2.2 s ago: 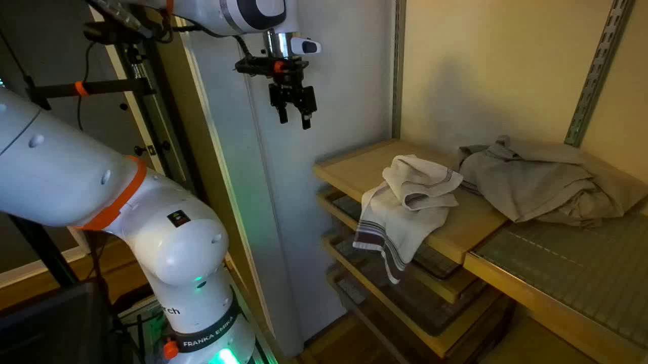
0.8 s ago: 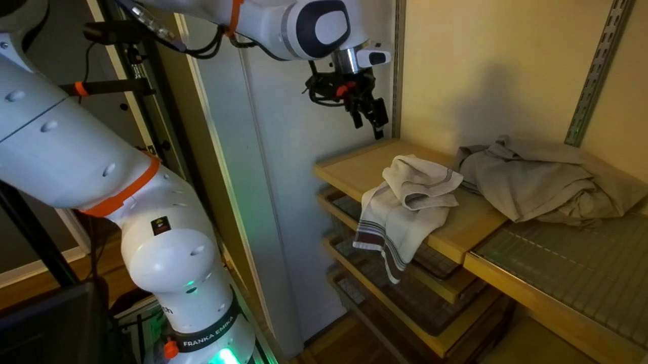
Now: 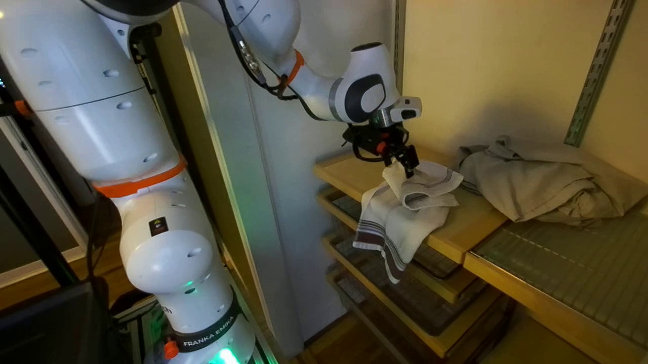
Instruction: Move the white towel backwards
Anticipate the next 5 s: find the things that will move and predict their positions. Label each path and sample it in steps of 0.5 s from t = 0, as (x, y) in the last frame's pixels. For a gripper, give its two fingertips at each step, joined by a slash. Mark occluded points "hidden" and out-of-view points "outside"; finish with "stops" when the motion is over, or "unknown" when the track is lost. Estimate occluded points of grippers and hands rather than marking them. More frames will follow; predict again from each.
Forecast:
white striped towel: (405, 210) (405, 212) (404, 215) (398, 203) (376, 142) (398, 87) (435, 102) (454, 158) (479, 183) (484, 197) (484, 197)
gripper: (410, 176)/(389, 166) (406, 176)/(397, 171) (403, 181)/(402, 180) (404, 147)/(402, 146) (395, 51)/(394, 51) outside (452, 66)/(451, 65) (468, 130)/(468, 129) (505, 135)/(504, 131) (452, 115)/(441, 107) (440, 117)/(427, 107)

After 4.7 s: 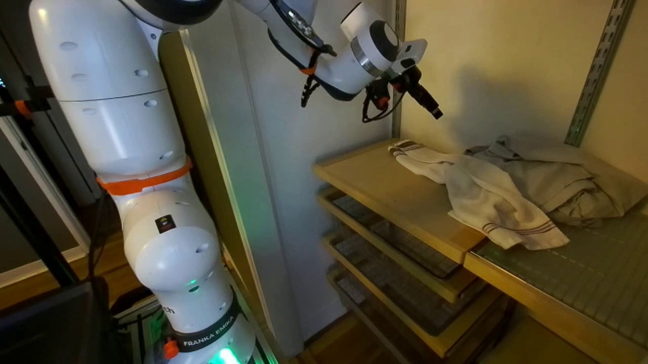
gripper: (440, 116)/(427, 105) (434, 120)/(417, 112) (421, 138)/(400, 135) (415, 137)/(391, 140) (415, 134)/(391, 140) (410, 143)/(388, 152) (412, 140)/(391, 149) (410, 145)/(390, 151) (404, 154)/(393, 157) (399, 156)/(398, 156) (381, 158)/(380, 158)

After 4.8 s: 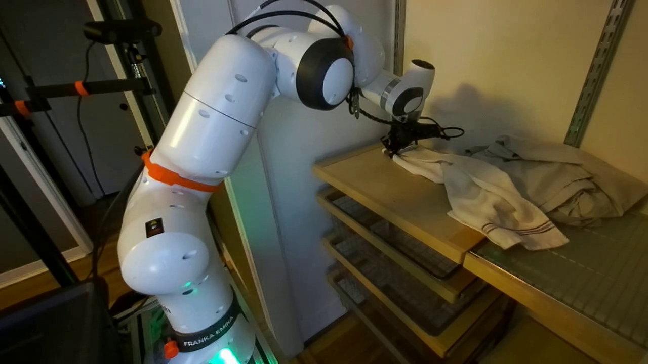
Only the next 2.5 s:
white striped towel: (482, 197) (466, 195) (449, 192) (440, 191) stops
gripper: (393, 157)/(392, 157) (357, 158)/(356, 158) (345, 159)/(341, 159) (368, 141)/(350, 140) (389, 126)/(362, 125) (410, 126)/(378, 127)

